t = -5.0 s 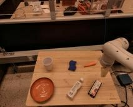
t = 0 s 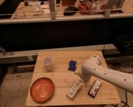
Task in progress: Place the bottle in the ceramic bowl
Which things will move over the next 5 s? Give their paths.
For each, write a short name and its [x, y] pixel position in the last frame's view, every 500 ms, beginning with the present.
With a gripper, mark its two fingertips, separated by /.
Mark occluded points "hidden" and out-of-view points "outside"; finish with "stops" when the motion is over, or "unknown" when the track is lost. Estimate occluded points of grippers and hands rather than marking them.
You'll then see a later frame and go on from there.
white plastic bottle: [75, 89] [74, 89] [73, 89] [72, 89] [72, 89] [71, 88] [70, 88] [69, 88] [68, 88] [68, 88] [67, 88]
robot's right gripper: [85, 87]/[74, 75] [84, 88]/[72, 77] [82, 89]/[71, 78] [81, 90]/[70, 79] [80, 91]/[69, 80] [80, 92]/[69, 81] [79, 92]/[69, 82] [77, 91]/[70, 84] [74, 89]/[72, 87] [70, 87]/[69, 86] [66, 86]/[65, 85]

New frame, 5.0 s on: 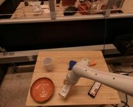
white plastic bottle: [67, 88] [64, 88] [62, 88] [60, 88] [57, 88] [55, 88] [52, 88] [50, 88] [47, 88] [45, 87] [43, 87]
robot's right gripper: [66, 86]/[65, 85] [61, 85]/[60, 85] [57, 85]/[56, 85] [54, 85]/[52, 84] [51, 85]/[49, 84] [48, 85]/[47, 85] [47, 85]/[45, 85] [45, 85]/[44, 85] [44, 86]/[42, 85] [42, 86]/[41, 86] [41, 86]/[40, 86]

